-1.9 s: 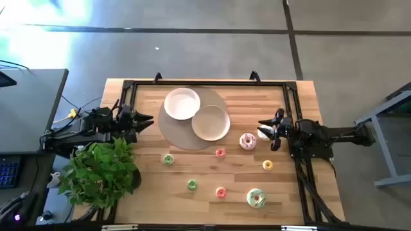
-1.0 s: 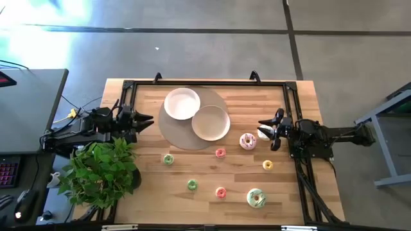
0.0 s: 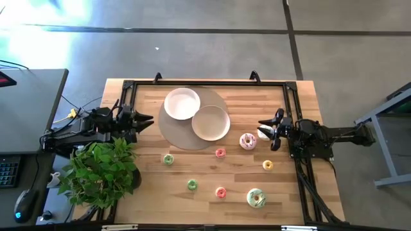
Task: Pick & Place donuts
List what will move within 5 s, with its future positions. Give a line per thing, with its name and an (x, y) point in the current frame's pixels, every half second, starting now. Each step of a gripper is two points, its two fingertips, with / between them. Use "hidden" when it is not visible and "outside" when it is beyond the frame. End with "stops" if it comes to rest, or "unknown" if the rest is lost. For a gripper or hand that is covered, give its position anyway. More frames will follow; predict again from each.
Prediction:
large white donut: (264, 132) (264, 132) (264, 132) (264, 132) (264, 132) (264, 132) (264, 132) (264, 132) (262, 131) (241, 115) (221, 117)
robot's left gripper: (153, 118)/(154, 122) (153, 118)/(154, 122) (151, 111)/(153, 115) (152, 112)/(153, 116) (152, 112)/(153, 115) (158, 112)/(159, 116) (173, 113)/(174, 117) stops
robot's right gripper: (257, 128)/(258, 122) (257, 128)/(258, 122) (257, 128)/(258, 122) (257, 128)/(258, 122) (259, 123)/(261, 118) (261, 118)/(263, 113) (259, 131)/(261, 126) (261, 136)/(265, 133) (262, 136)/(262, 136) (235, 116)/(236, 115) (216, 119)/(216, 119)

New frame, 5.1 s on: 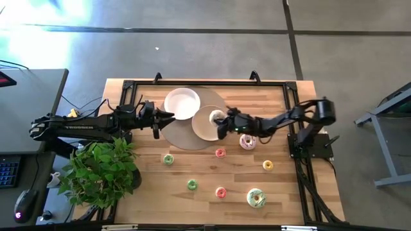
large white donut: (217, 118) (215, 120) (208, 120) stops
robot's right gripper: (214, 122)/(214, 122) (211, 124)/(212, 123) (207, 129)/(210, 126) (203, 127)/(205, 122) (207, 128)/(209, 124) (220, 126)/(223, 121) (235, 133)/(239, 129) (250, 142)/(254, 137) (254, 150)/(258, 146) (252, 155)/(256, 151) (253, 159)/(257, 155)

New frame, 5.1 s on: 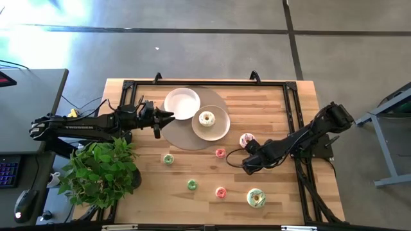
large pink donut: (248, 141) (248, 141) (241, 137) (231, 131) (222, 124) (218, 122) (217, 121) stops
robot's right gripper: (252, 159)/(256, 155) (250, 164)/(254, 160) (244, 142)/(248, 138) (242, 147)/(245, 144) (219, 133)/(219, 132) (215, 124)/(216, 124) (215, 122)/(217, 119) (216, 123)/(219, 120) (225, 144)/(227, 140) (242, 182)/(241, 176) (257, 196)/(256, 190)

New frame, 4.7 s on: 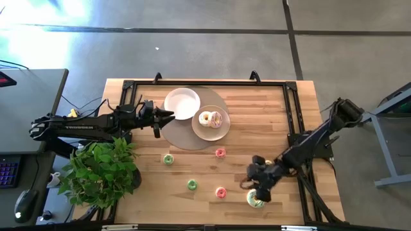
large mint green donut: (256, 198) (256, 198) (255, 198) (230, 152) (218, 129) (213, 126) (209, 127) (209, 131) (209, 135) stops
robot's left gripper: (174, 113)/(175, 117) (174, 113)/(175, 117) (174, 113)/(175, 117) (174, 110)/(175, 114) (187, 117)/(188, 121) (188, 116)/(189, 120) (187, 116)/(188, 120) (187, 118)/(188, 122) (187, 121)/(188, 126) stops
robot's right gripper: (249, 189)/(248, 183) (258, 197)/(257, 191) (255, 196)/(254, 195) (230, 147)/(230, 147) (222, 123)/(223, 122) (209, 126)/(209, 125) (209, 124)/(211, 121) (212, 132)/(213, 128) (244, 152)/(247, 148) (264, 167)/(267, 164) (263, 168)/(265, 166)

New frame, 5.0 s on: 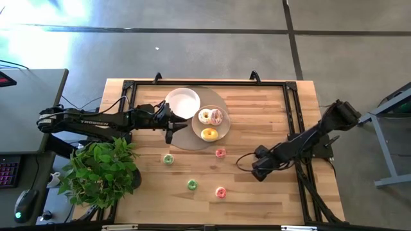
small yellow donut: hidden (224, 132) (205, 113) (187, 93) (184, 90) hidden hidden hidden (179, 94) stops
robot's left gripper: (187, 121)/(188, 125) (186, 118)/(187, 122) (173, 111)/(174, 115) (173, 113)/(174, 117) (173, 113)/(174, 117) (173, 113)/(174, 118) (173, 105)/(176, 108) (174, 106)/(178, 108) (177, 107)/(180, 110) (181, 117)/(182, 121) (182, 117)/(183, 121)
robot's right gripper: (263, 168)/(265, 166) (222, 136)/(223, 135) (188, 102)/(188, 102) (185, 93)/(186, 92) (185, 95)/(187, 91) (188, 103)/(190, 99) (182, 111)/(183, 106) (183, 107)/(183, 101) (196, 111)/(196, 105) (217, 148)/(217, 142) (222, 156)/(223, 151)

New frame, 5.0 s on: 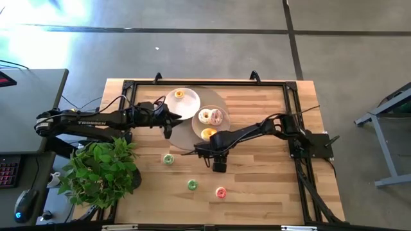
small red donut: (221, 192) (221, 192) (221, 192) (221, 192) (221, 192) (221, 192) (221, 192) (221, 192) (205, 167) (184, 120) (188, 105)
robot's left gripper: (182, 117)/(183, 121) (181, 116)/(183, 119) (180, 113)/(181, 117) (180, 114)/(181, 117) (180, 114)/(181, 118) (178, 131)/(177, 136) (172, 147)/(171, 151) (171, 150)/(172, 154) (171, 150)/(172, 154) (172, 149)/(172, 153) (172, 144)/(173, 148)
robot's right gripper: (222, 156)/(223, 151) (215, 155)/(215, 154) (182, 113)/(182, 113) (190, 98)/(190, 98) (189, 101)/(190, 98) (198, 138)/(198, 133) (218, 183)/(217, 178) (222, 194)/(221, 189) (204, 180)/(204, 179) (184, 105)/(184, 105) (189, 104)/(189, 103)

